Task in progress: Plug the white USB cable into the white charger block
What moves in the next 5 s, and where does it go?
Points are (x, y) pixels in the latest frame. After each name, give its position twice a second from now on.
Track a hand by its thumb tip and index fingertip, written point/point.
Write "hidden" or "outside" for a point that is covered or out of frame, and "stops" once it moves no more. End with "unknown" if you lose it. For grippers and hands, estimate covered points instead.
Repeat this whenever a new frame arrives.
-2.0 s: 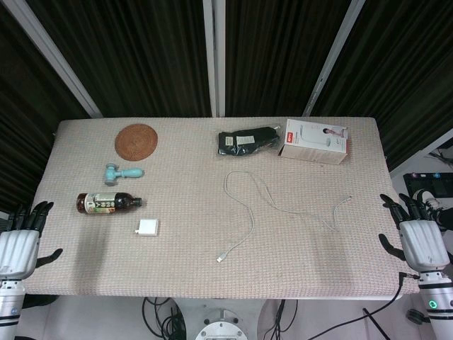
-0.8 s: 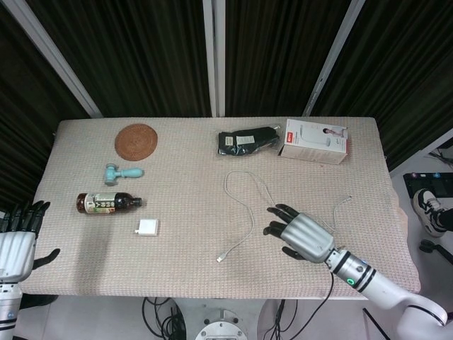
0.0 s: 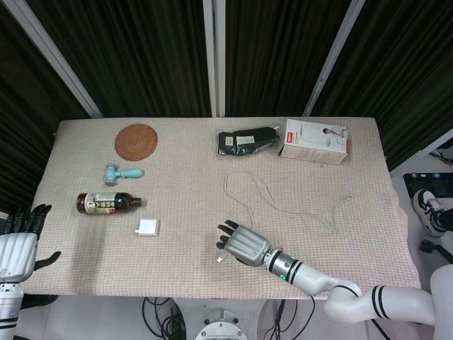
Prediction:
white USB cable: (275, 208) (275, 208) (275, 208) (275, 208) (276, 208) (277, 205) (281, 201) (283, 198) stops
left robot hand: (59, 253)/(50, 205) (59, 254)/(50, 207) (59, 254)/(50, 207) (59, 254)/(50, 208) (60, 254)/(51, 207) (77, 242)/(76, 196) (115, 234)/(123, 193) (141, 237)/(149, 207) (149, 240)/(153, 215) (148, 239)/(151, 216) (145, 238)/(148, 217)
right robot hand: (237, 259)/(218, 246) (229, 257)/(214, 249) (225, 257)/(213, 249) (224, 258)/(214, 251) (228, 257)/(216, 248) (237, 241)/(229, 232) (252, 216)/(247, 208) (263, 200)/(258, 193) (265, 200)/(261, 193) (269, 200)/(265, 193) (271, 200)/(267, 193)

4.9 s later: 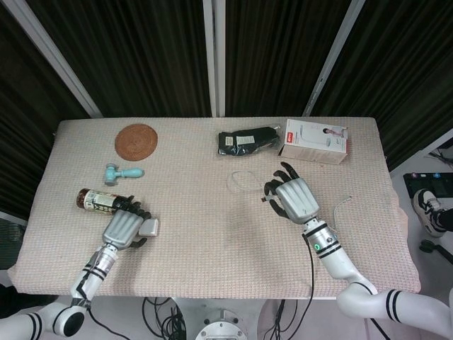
white USB cable: (285, 198) (285, 198) (286, 198) (285, 198) (279, 198) (273, 197) (270, 197) stops
white charger block: (148, 227) (148, 227) (150, 228) (163, 219) (174, 200) (179, 194) (184, 190) stops
left robot hand: (146, 239)/(149, 217) (142, 237)/(147, 217) (146, 237)/(149, 218) (159, 229)/(161, 210) (170, 211)/(171, 191) (176, 205)/(177, 184) (182, 202)/(182, 180) (185, 201)/(185, 179) stops
right robot hand: (270, 200)/(267, 193) (272, 200)/(268, 193) (273, 200)/(270, 193) (269, 199)/(265, 192) (243, 201)/(239, 194) (224, 195)/(220, 188) (212, 191)/(208, 184) (211, 190)/(206, 183) (210, 189)/(206, 182) (207, 190)/(203, 183) (206, 189)/(202, 182)

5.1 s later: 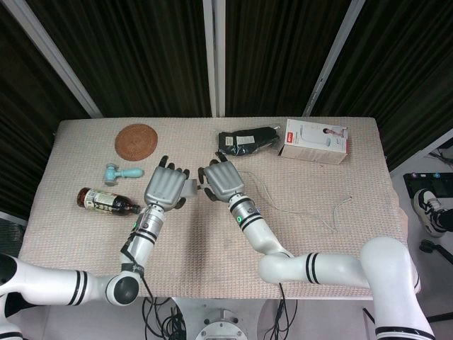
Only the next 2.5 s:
white charger block: (187, 188) (188, 185) (189, 184) (186, 187) (183, 198) (189, 208)
left robot hand: (184, 198)/(186, 176) (185, 195)/(185, 174) (186, 195)/(187, 174) (183, 197)/(186, 176) (174, 205)/(180, 182) (170, 204)/(178, 172)
right robot hand: (206, 189)/(202, 182) (205, 188)/(202, 181) (204, 187)/(201, 180) (212, 194)/(207, 173) (246, 196)/(243, 155) (278, 198)/(271, 152)

